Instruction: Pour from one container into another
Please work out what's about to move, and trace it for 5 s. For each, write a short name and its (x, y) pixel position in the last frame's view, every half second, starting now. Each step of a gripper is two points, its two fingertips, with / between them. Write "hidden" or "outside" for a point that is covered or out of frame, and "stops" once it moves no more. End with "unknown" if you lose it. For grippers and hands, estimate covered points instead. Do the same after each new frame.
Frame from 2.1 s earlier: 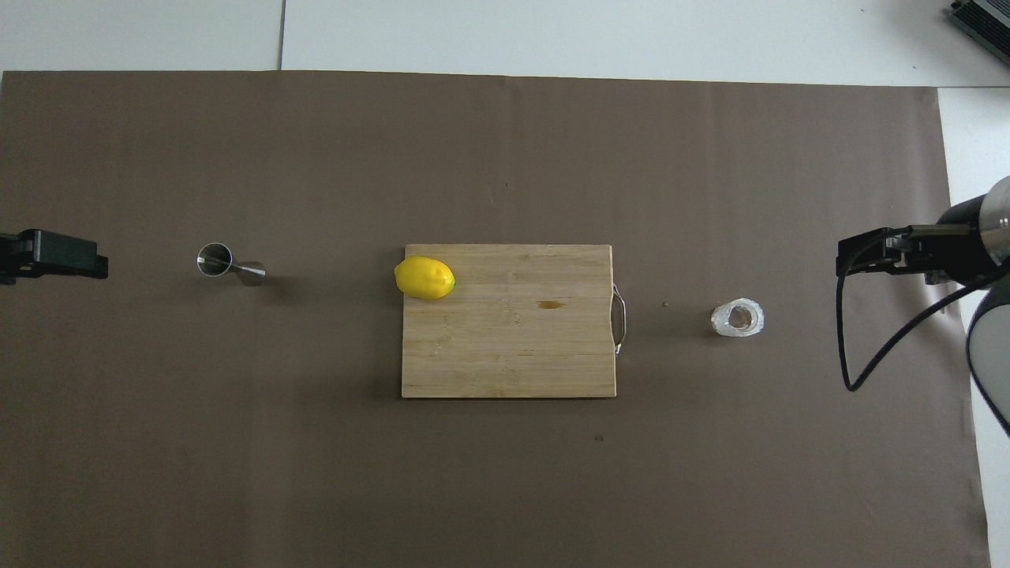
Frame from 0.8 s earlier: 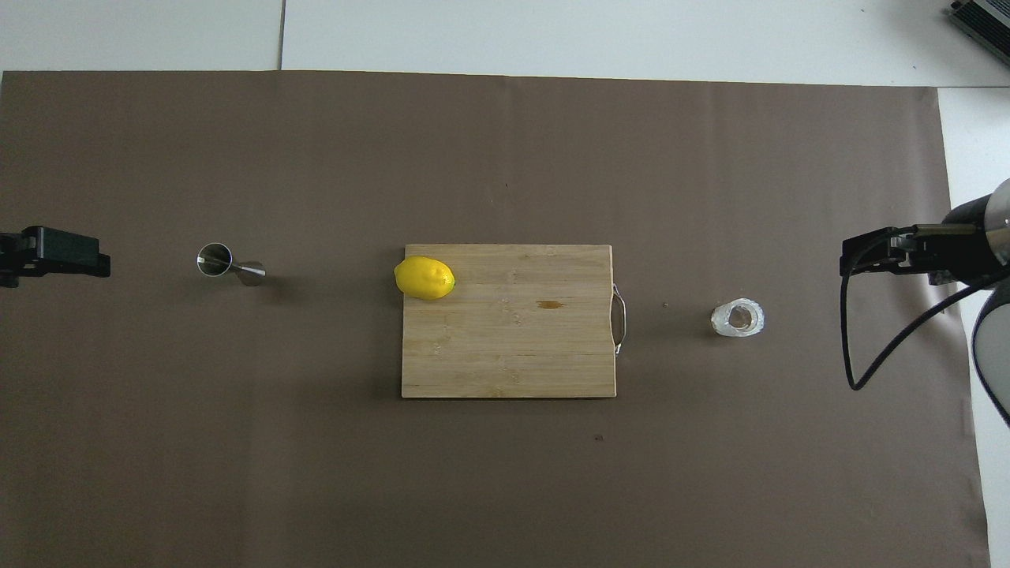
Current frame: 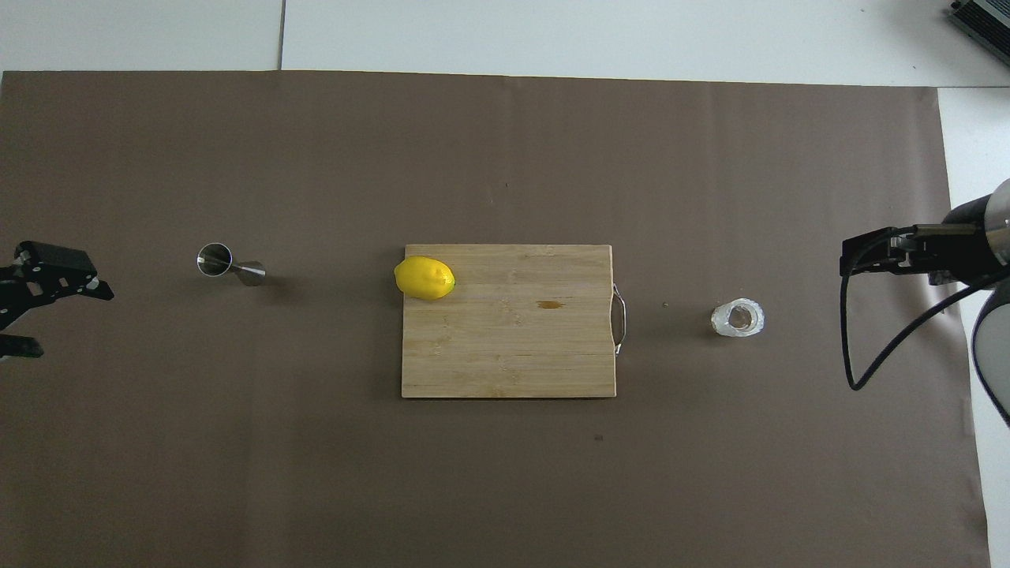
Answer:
robot's left gripper: (89, 294)/(44, 362) (132, 267)/(115, 333) (145, 225)/(154, 289) (194, 226)/(204, 287) (199, 237)/(208, 297) (211, 237)/(218, 297) (208, 238)/(215, 297) (210, 241)/(217, 298) (208, 237)/(215, 293) (210, 233)/(219, 285) (215, 238)/(222, 279)

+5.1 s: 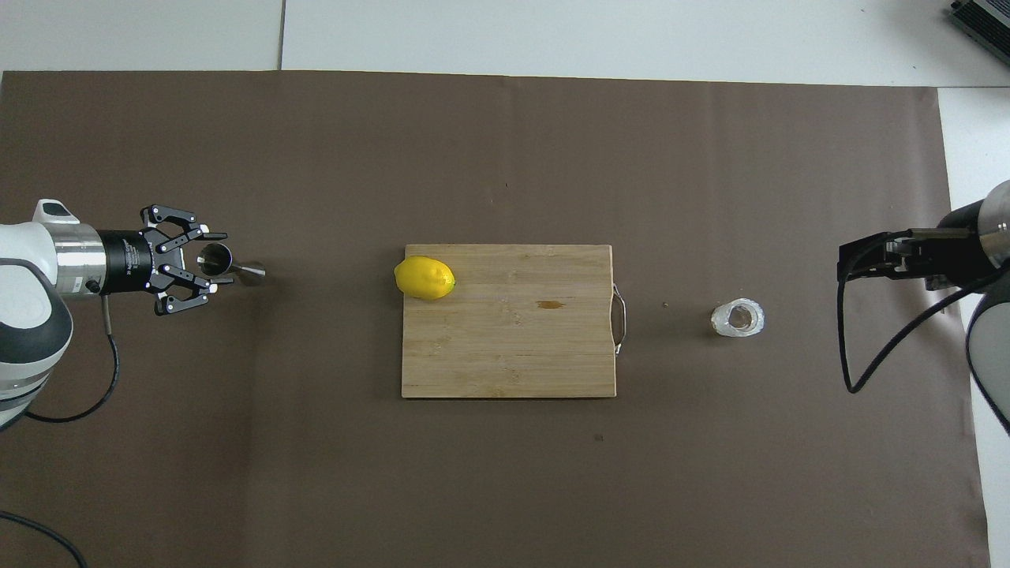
metal jigger: (229, 263) (229, 263) (222, 260) (214, 252) (226, 241) (277, 236) (390, 252) (496, 275) (526, 300) (539, 307) (549, 312)
robot's left gripper: (215, 238)/(222, 279) (215, 240)/(221, 279) (217, 245)/(221, 272) (220, 240)/(222, 261) (234, 229)/(236, 251) (298, 224)/(300, 246) (426, 230)/(431, 252) (519, 276)/(523, 297) (540, 297)/(544, 316) (549, 298)/(553, 318) (546, 279)/(555, 327)

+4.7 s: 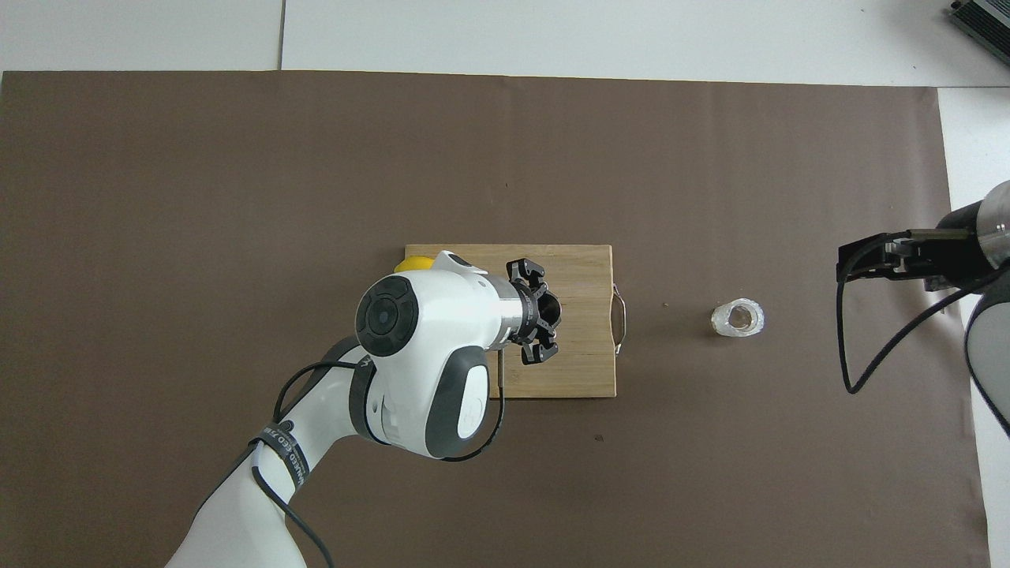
robot's left gripper: (549, 296)/(553, 320) (538, 264)/(550, 325) (431, 225)/(436, 293) (277, 208)/(256, 279) (196, 239)/(143, 293) (163, 269)/(86, 282) (111, 271)/(23, 278) (98, 279)/(8, 287) (100, 289)/(9, 296) stops
robot's right gripper: (910, 278)/(830, 271) (910, 278)/(830, 271) (906, 277)/(827, 272) (889, 274)/(816, 289) (851, 261)/(803, 306) (811, 269)/(788, 325) (778, 282)/(771, 339) (759, 288)/(757, 343) (742, 297)/(740, 350) (720, 295)/(721, 347) (721, 294)/(721, 347)

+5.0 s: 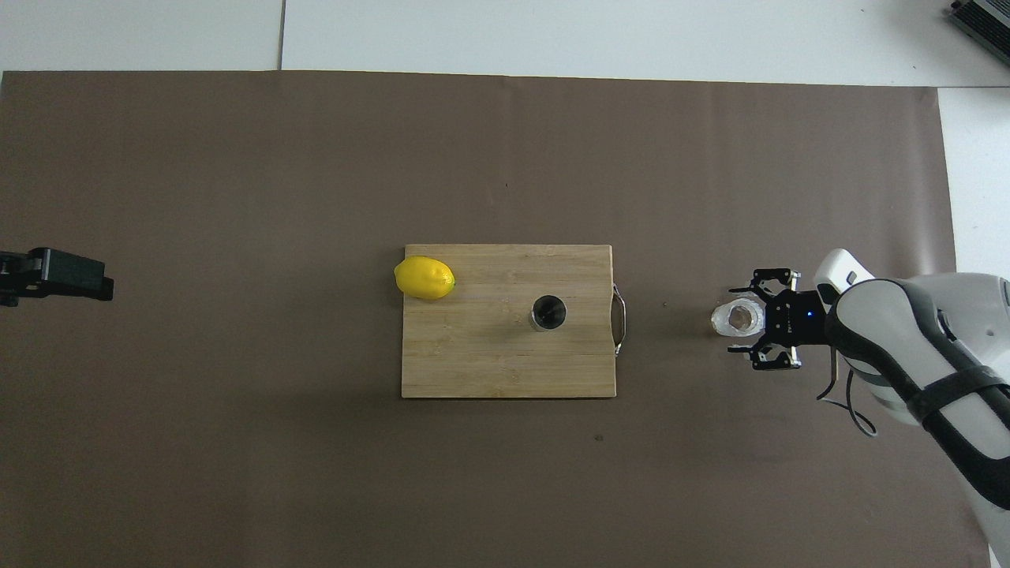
small clear glass: (737, 319) (737, 319) (736, 317) (703, 300) (659, 286) (628, 289) (603, 292) (589, 294) (582, 298) hidden hidden
robot's right gripper: (721, 294)/(721, 347) (716, 306)/(716, 335) (711, 300)/(711, 329) (672, 279)/(671, 310) (644, 272)/(642, 305) (610, 277)/(607, 310) (591, 280)/(587, 314) (592, 277)/(587, 310) (584, 277)/(580, 311) stops

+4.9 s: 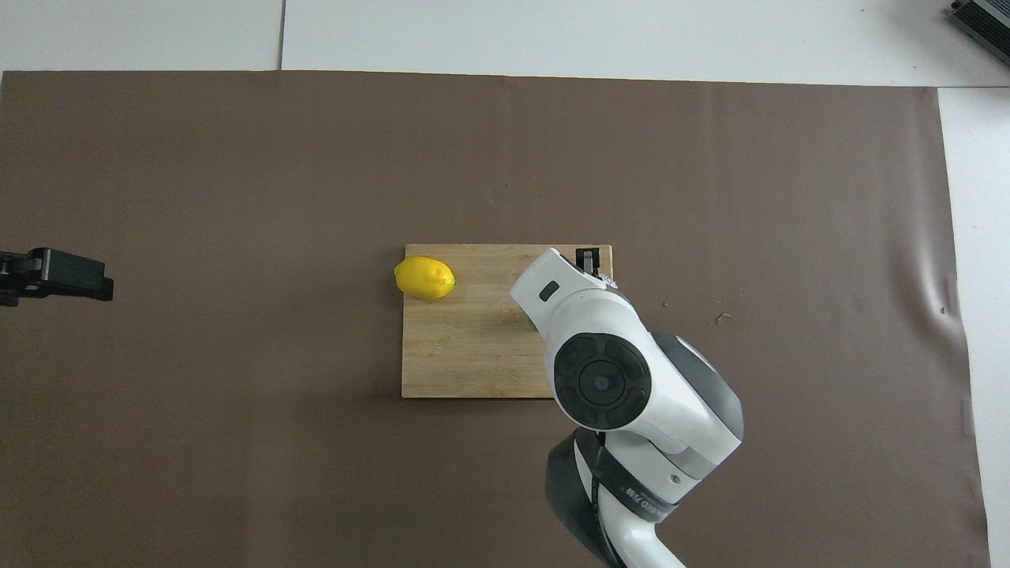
small clear glass: hidden (601, 290) (601, 293) (606, 292) (600, 295) (595, 295) (595, 291) (582, 290) (580, 287) stops

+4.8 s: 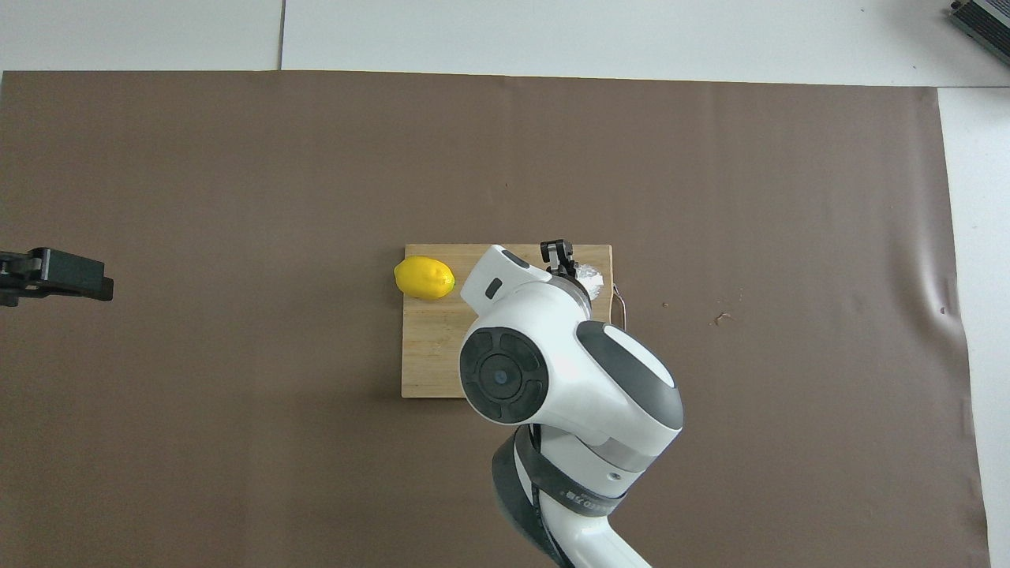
small clear glass: (584, 282) hidden (633, 281) (682, 293) (703, 314) (709, 320) (735, 321) (765, 322) (779, 323) stops
robot's right gripper: (562, 268)/(568, 303) (598, 259)/(603, 294) (632, 265)/(637, 298) (687, 278)/(690, 309) (687, 302)/(689, 332) (694, 309)/(696, 339) (707, 308)/(711, 337) (742, 308)/(745, 337) (760, 308)/(762, 337) (762, 300)/(766, 347) (787, 269)/(783, 327)

